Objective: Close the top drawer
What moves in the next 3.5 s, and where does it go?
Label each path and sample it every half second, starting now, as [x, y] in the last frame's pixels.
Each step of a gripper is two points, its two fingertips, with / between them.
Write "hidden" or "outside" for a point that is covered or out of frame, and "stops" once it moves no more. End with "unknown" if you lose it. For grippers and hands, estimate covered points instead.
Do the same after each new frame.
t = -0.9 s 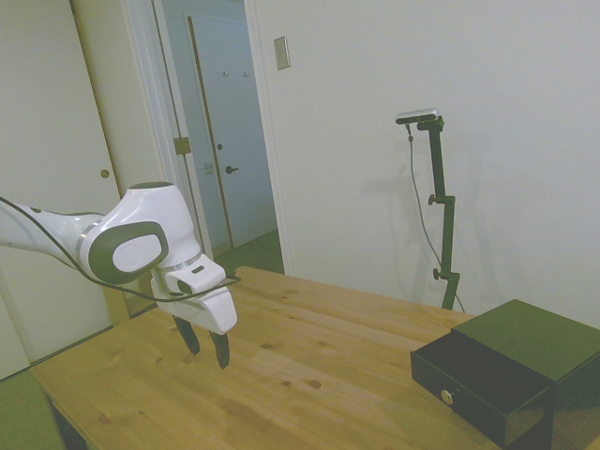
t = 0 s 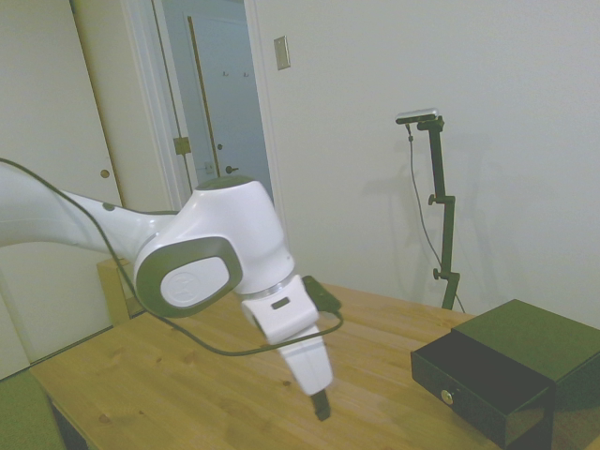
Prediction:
black drawer with gold knob: [481, 387] [481, 387] [481, 387] [482, 387] [483, 385] [485, 384] [501, 375] [517, 365]
robot gripper: [306, 386]/[323, 419] [368, 372]/[399, 407] [383, 373]/[410, 402] [393, 373]/[414, 394] [410, 370]/[424, 384] [427, 367]/[434, 373] [446, 358]/[453, 364] [466, 350]/[472, 354]

